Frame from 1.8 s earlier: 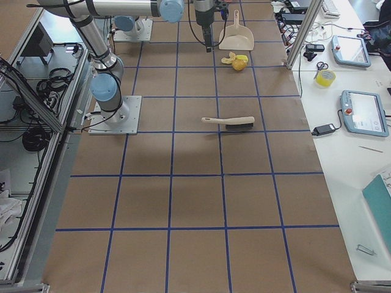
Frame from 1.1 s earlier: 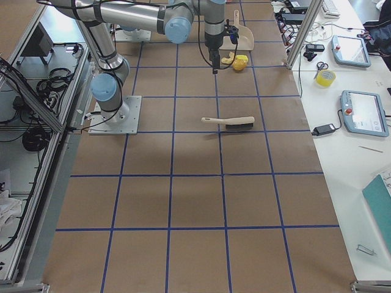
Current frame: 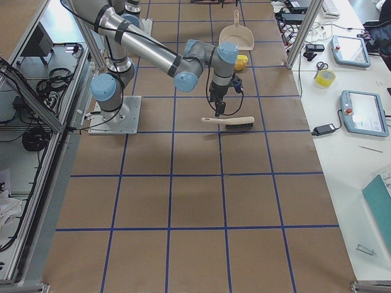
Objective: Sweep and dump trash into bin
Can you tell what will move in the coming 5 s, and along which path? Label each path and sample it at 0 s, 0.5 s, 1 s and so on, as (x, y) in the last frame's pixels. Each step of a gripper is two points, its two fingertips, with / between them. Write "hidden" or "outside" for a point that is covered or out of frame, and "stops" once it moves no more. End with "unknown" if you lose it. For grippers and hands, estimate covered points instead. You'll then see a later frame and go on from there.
cream hand brush with black bristles: (233, 122) (233, 122) (233, 122) (233, 122) (235, 119) (236, 116) (236, 106) (235, 96) (229, 82) (229, 76) (229, 69)
robot's left gripper: (236, 8)/(223, 9) (240, 12)/(228, 13) (242, 16)/(230, 16) (242, 19)/(231, 20) (241, 21)/(232, 21) stops
robot's right gripper: (212, 103)/(216, 116) (212, 110)/(217, 123) (211, 115)/(216, 127) (211, 117)/(214, 128) (212, 121)/(213, 125) (216, 120)/(217, 124) (220, 113)/(221, 117) (215, 94)/(216, 98) (210, 79)/(209, 82) (210, 70)/(210, 72) (211, 65)/(210, 68)

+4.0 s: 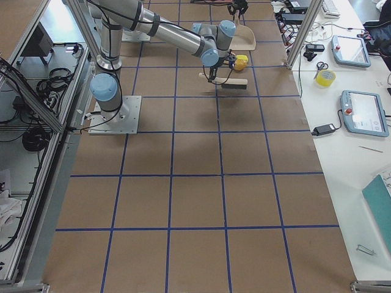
cream hand brush with black bristles: (229, 82) (229, 76) (229, 69) (229, 61) (229, 52) (230, 43) (231, 38) (235, 41) (240, 48) (245, 51) (250, 53)
orange potato-like lump: (239, 65) (239, 64) (239, 63) (242, 59) (246, 54) (250, 49) (250, 49) hidden hidden hidden hidden
yellow sponge: (242, 59) (242, 58) (242, 58) (243, 55) (245, 48) (247, 42) stops
pale curved bread piece: (229, 59) (229, 58) (229, 58) hidden hidden hidden hidden hidden (233, 40) stops
robot's right gripper: (210, 79)/(209, 82) (210, 70)/(210, 72) (211, 65)/(210, 68) (213, 58)/(212, 60) (214, 50)/(214, 52) (213, 41)/(213, 44) (213, 35)/(213, 38) (215, 36)/(214, 39) (222, 46)/(222, 48) (228, 52)/(228, 54) (232, 53)/(232, 56)

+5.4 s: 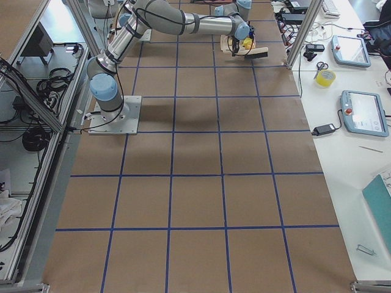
cream hand brush with black bristles: (251, 53) (247, 48) (244, 46) (243, 46) (243, 49) (244, 70) (245, 91) (243, 104) (240, 115) (237, 119) (236, 121)
beige dustpan: (238, 36) (238, 36) (238, 36) (238, 36) (238, 35) (235, 23) (233, 11) hidden hidden hidden hidden
orange potato-like lump: (249, 47) (244, 41) (242, 39) (242, 38) (242, 36) (242, 26) (241, 15) hidden hidden hidden hidden
yellow sponge: (247, 42) (248, 41) (248, 40) (248, 40) (247, 38) (243, 25) (239, 12) hidden hidden hidden hidden
pale curved bread piece: (233, 40) (233, 39) (233, 39) (233, 39) (232, 37) (230, 26) (227, 14) hidden hidden hidden hidden
robot's left gripper: (238, 21)/(234, 22) (238, 22)/(234, 22) (238, 22)/(234, 22) (238, 22)/(234, 22) (238, 22)/(234, 22) (238, 16)/(234, 17) outside outside outside outside outside
robot's right gripper: (233, 54)/(233, 56) (231, 50)/(231, 52) (224, 43)/(224, 46) (222, 40)/(222, 43) (226, 47)/(225, 50) (225, 65)/(225, 68) (225, 88)/(225, 92) (222, 106)/(222, 110) (218, 113)/(218, 117) (216, 118)/(216, 122) (216, 120)/(217, 124)

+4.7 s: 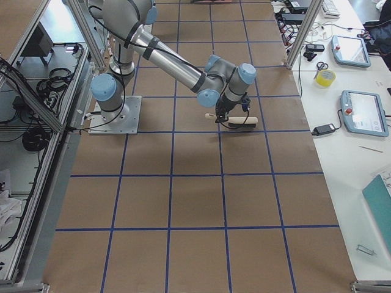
robot's right gripper: (216, 119)/(216, 123) (217, 120)/(217, 124) (218, 117)/(219, 125) (221, 105)/(222, 119) (216, 77)/(215, 90) (212, 52)/(212, 64) (209, 44)/(210, 56) (205, 40)/(207, 52) (203, 40)/(205, 52) stops

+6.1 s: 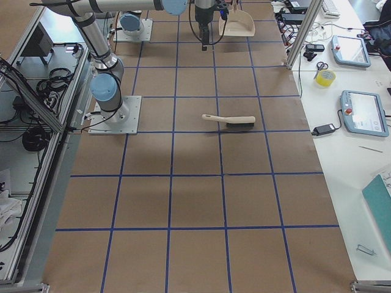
beige dustpan: (236, 23) (236, 27) (235, 31) (235, 34) stops
robot's left gripper: (236, 7)/(232, 7) (239, 14)/(234, 14) (239, 17)/(235, 17) (238, 18)/(234, 18) (238, 18)/(234, 18) (238, 20)/(234, 19) (237, 20)/(233, 20) (237, 19)/(233, 19) (239, 18)/(231, 18) (240, 14)/(230, 14) (234, 9)/(224, 10)

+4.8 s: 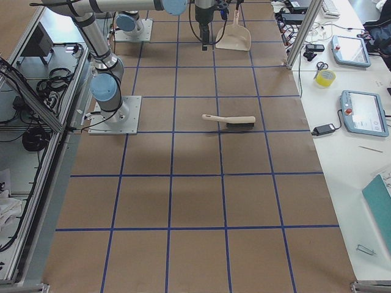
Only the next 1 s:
robot's left gripper: (237, 12)/(227, 13) outside/(218, 1) outside

